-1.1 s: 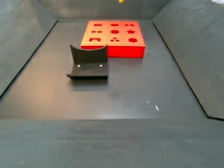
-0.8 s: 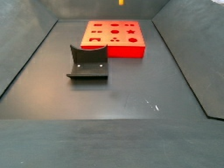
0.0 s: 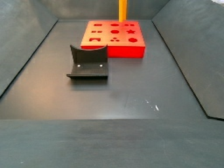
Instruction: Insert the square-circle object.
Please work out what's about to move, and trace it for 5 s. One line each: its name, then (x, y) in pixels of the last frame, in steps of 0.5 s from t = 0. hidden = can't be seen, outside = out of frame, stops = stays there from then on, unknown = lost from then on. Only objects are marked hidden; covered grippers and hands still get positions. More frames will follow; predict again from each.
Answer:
yellow two-pronged square-circle peg: (123, 9) (123, 9) (122, 9) (127, 9) (129, 9) (131, 9) (132, 10) stops

